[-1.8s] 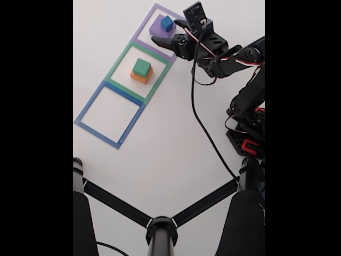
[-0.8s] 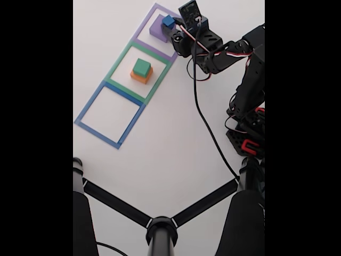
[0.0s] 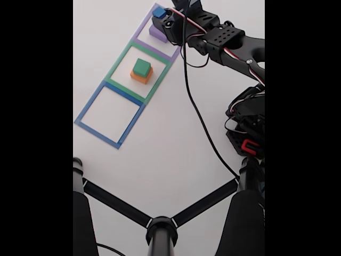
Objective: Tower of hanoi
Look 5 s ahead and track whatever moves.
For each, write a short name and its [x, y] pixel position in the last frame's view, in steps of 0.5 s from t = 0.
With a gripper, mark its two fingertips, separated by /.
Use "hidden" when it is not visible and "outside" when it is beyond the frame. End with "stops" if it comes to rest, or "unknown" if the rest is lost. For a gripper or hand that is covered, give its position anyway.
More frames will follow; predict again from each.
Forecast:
small blue cube: [159, 14] [171, 7] [179, 22] [164, 43] [140, 59] [140, 60] [140, 61] [141, 62] stops
black robot gripper: [152, 19]/[165, 10] [164, 15]/[176, 4] [173, 31]/[183, 20] [158, 51]/[168, 39] [135, 64]/[144, 52] [134, 65]/[143, 54] [134, 66]/[143, 55] [134, 68]/[143, 55] [130, 74]/[142, 54] [122, 69]/[138, 41] [147, 39]/[161, 18]

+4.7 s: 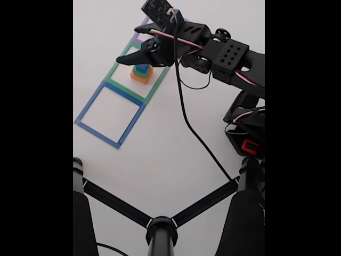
black robot gripper: [117, 60]/[135, 29] [167, 25]/[179, 11] [197, 15]/[205, 4] [183, 22]/[204, 6] [168, 30]/[197, 10] [158, 35]/[191, 13] [153, 39]/[184, 17] [152, 40]/[182, 18] [149, 42]/[177, 20] [147, 42]/[172, 21] [150, 34]/[171, 20]

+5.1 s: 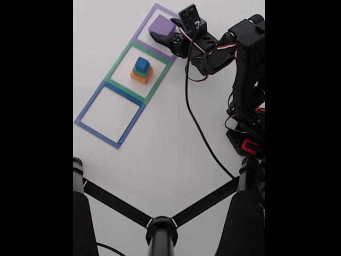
large purple cube: [162, 28] [161, 28] [150, 10] [147, 1] [145, 10] [140, 53] [126, 95] [118, 110] [115, 111] [112, 111] [110, 111]
black robot gripper: [150, 33]/[170, 20] [150, 33]/[169, 20] [139, 16]/[159, 6] [136, 2]/[158, 0] [135, 18]/[153, 4] [131, 68]/[145, 32] [120, 111]/[125, 77] [113, 124]/[117, 95] [111, 123]/[114, 96] [108, 123]/[112, 97] [104, 121]/[109, 97]

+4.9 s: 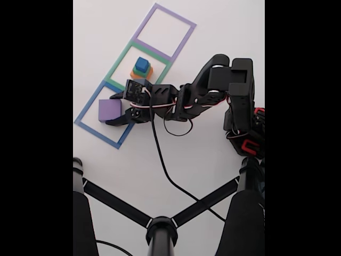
small blue cube: [142, 65] [142, 65] [142, 65] [142, 65] [142, 65] [142, 65] [142, 65] [142, 65] [142, 65] [142, 65] [140, 57]
black robot gripper: [106, 122]/[110, 98] [99, 118]/[104, 91] [108, 94]/[112, 77] [168, 45]/[174, 36] [157, 53]/[174, 30] [144, 65]/[161, 40] [135, 74]/[151, 47] [130, 78]/[146, 51] [130, 77]/[144, 54] [133, 72]/[143, 56] [132, 64]/[142, 49]

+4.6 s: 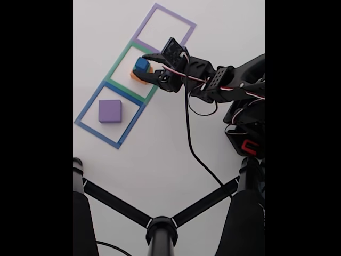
small blue cube: [142, 65] [140, 55] [138, 45] [137, 41] [135, 59] [133, 78] [124, 89] [114, 99] [107, 108] stops
black robot gripper: [133, 71]/[143, 56] [132, 62]/[142, 47] [131, 53]/[141, 38] [130, 49]/[139, 34] [129, 67]/[136, 52] [127, 85]/[133, 70] [118, 95]/[123, 81] [109, 106]/[113, 92] [101, 113]/[104, 100] [97, 109]/[100, 91] [93, 105]/[97, 83]

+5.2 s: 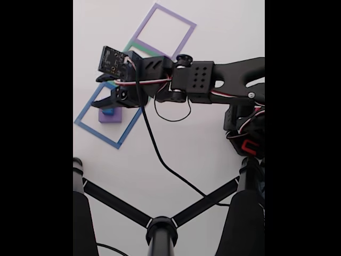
green cube: [142, 68] [142, 68] [142, 68] [142, 68] [142, 68] [142, 68] [142, 68] [142, 68] [141, 69] [148, 53] [158, 33]
black robot gripper: [92, 104]/[96, 80] [149, 51]/[154, 39] [163, 42]/[173, 27] [148, 61]/[167, 34] [139, 73]/[159, 44] [136, 76]/[154, 48] [133, 79]/[150, 52] [131, 83]/[145, 57] [131, 79]/[143, 60] [139, 63]/[151, 45] [149, 43]/[162, 26]

